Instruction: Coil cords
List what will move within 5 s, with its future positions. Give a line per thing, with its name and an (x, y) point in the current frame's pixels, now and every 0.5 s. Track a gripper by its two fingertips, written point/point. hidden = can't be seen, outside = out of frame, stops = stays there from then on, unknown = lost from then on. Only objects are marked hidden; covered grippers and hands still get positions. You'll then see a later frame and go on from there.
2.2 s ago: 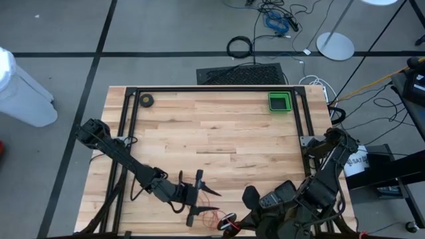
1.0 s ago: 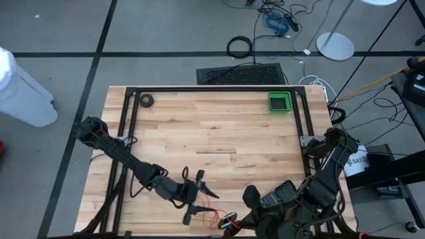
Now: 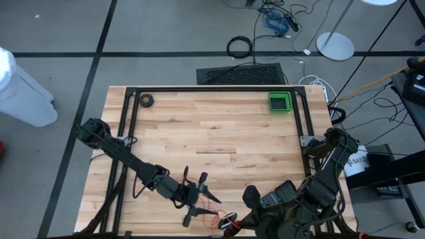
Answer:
robot's left gripper: (221, 203)/(217, 214) (221, 205)/(218, 212) (221, 205)/(219, 212) (222, 204)/(221, 206) (220, 209)/(220, 210) (220, 209)/(218, 214) (221, 209)/(220, 209) (223, 202)/(223, 202) (223, 202)/(223, 202) (221, 201)/(221, 201) (223, 196)/(223, 196)
robot's right gripper: (239, 225)/(239, 225) (239, 225)/(239, 225) (239, 225)/(239, 225) (239, 225)/(239, 225) (239, 225)/(239, 225) (239, 225)/(239, 225) (239, 225)/(239, 225) (239, 225)/(239, 225) (240, 225)/(240, 225) (243, 235)/(243, 235) outside

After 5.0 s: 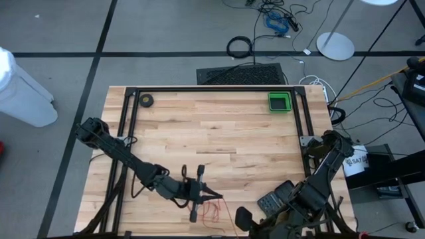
black wire spool: hidden (239, 238) (241, 236) (237, 223) (229, 203) (221, 183) (219, 179) (219, 180) (218, 183) stops
robot's left gripper: (223, 196)/(223, 196) (220, 202)/(220, 202) (216, 213)/(216, 213) (211, 212)/(210, 216) (211, 205)/(210, 210) (210, 189)/(211, 193) (208, 190)/(209, 194) (210, 186)/(212, 190) (212, 190)/(213, 194) stops
robot's right gripper: outside outside outside (247, 232)/(247, 232) (232, 202)/(232, 202) (227, 184)/(227, 184) (227, 183)/(227, 183) (226, 186)/(226, 186) (225, 187)/(225, 187) stops

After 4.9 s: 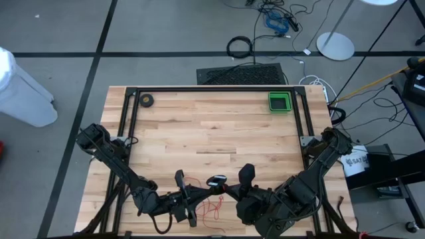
red wire: (205, 203) (203, 205) (201, 207) (199, 208) stops
robot's left gripper: (213, 191)/(213, 191) (209, 198)/(209, 198) (188, 227)/(188, 227) outside outside outside outside outside outside stops
robot's right gripper: (224, 189)/(224, 189) (228, 197)/(227, 193) (236, 215)/(234, 208) (235, 228)/(232, 221) (217, 238)/(213, 232) (210, 237)/(205, 230) (200, 225)/(196, 219) (187, 231)/(183, 224) (180, 236)/(174, 227) (181, 235)/(175, 226) (178, 232)/(173, 223)

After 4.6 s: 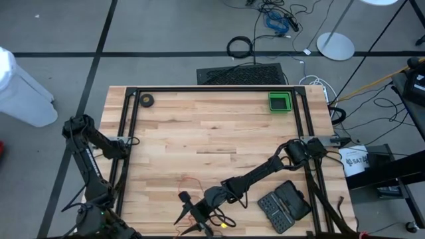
black wire spool: hidden hidden hidden hidden hidden hidden hidden hidden (181, 216) (181, 214) (186, 208)
red wire: (198, 209) (198, 209) (198, 209) (198, 209) (198, 209) (198, 209) (198, 209) (200, 208) (201, 207) (204, 209) (207, 210)
robot's left gripper: outside outside outside outside outside outside outside (171, 236)/(171, 236) (174, 222)/(174, 222) (175, 221)/(175, 221) (180, 214)/(180, 214)
robot's right gripper: (180, 234)/(174, 225) (178, 232)/(173, 223) (177, 230)/(173, 223) (177, 230)/(173, 223) (176, 231)/(172, 224) (174, 227)/(173, 226) (177, 223)/(177, 223) (204, 214)/(204, 214) (221, 222)/(221, 222) (233, 223)/(233, 223) (230, 232)/(230, 232)

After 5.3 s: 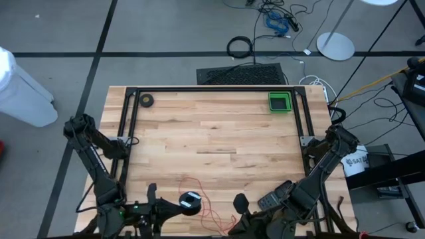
black wire spool: (190, 203) (205, 212) (207, 223) (207, 234) hidden hidden (210, 237) (214, 236) (211, 237) (208, 238) hidden
robot's left gripper: (185, 210)/(185, 210) (198, 218)/(198, 218) (201, 230)/(201, 230) (202, 238)/(202, 238) outside outside outside (207, 234)/(207, 234) (205, 237)/(205, 237) outside outside
robot's right gripper: (229, 235)/(229, 235) (228, 236)/(228, 236) (221, 226)/(221, 226) (210, 217)/(210, 217) (205, 210)/(205, 210) (204, 202)/(204, 202) (217, 234)/(217, 234) (203, 228)/(203, 228) (200, 219)/(200, 219) (197, 221)/(197, 221) (202, 232)/(202, 232)

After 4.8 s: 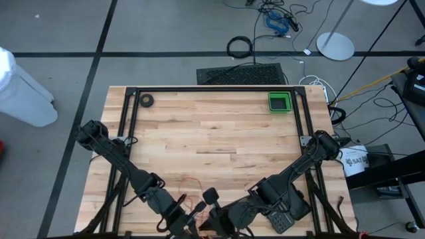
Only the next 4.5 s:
black wire spool: hidden hidden hidden (200, 232) (189, 197) (187, 194) stops
robot's left gripper: outside outside outside (190, 238)/(190, 238) (184, 206)/(184, 206) (182, 200)/(182, 200) stops
robot's right gripper: (200, 229)/(200, 229) (203, 227)/(203, 227) (215, 228)/(213, 225) (233, 222)/(231, 216) (234, 188)/(234, 182) (209, 207)/(208, 201) (199, 198)/(197, 188) (193, 197)/(191, 188) (192, 196)/(191, 190) (193, 196)/(193, 192)

